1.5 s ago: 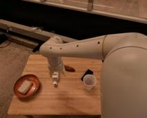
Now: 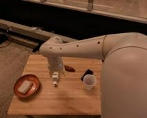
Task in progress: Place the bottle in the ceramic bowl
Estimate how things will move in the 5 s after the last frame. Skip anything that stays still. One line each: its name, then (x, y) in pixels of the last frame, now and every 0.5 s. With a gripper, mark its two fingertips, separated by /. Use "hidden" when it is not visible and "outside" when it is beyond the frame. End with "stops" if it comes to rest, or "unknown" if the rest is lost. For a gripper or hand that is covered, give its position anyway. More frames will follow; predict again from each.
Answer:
small white bottle: (55, 77) (55, 77) (55, 77) (55, 77) (55, 77) (55, 77) (55, 77) (54, 76) (51, 75) (43, 78) (32, 83)
robot's right gripper: (52, 78)/(66, 76) (52, 78)/(66, 76) (50, 77)/(63, 75) (46, 77)/(59, 74) (46, 78)/(58, 75) (47, 77)/(59, 74) (49, 76)/(60, 73) (51, 76)/(58, 74) (52, 73)/(53, 73) (42, 77)/(43, 76) (27, 82)/(29, 81)

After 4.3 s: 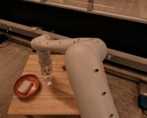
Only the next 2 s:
small white bottle: (48, 76) (35, 82) (27, 84) (26, 85) (28, 86)
robot's right gripper: (47, 75)/(48, 74) (33, 80)/(34, 79) (21, 86)/(29, 81) (16, 90)/(32, 80) (16, 90)/(32, 80)

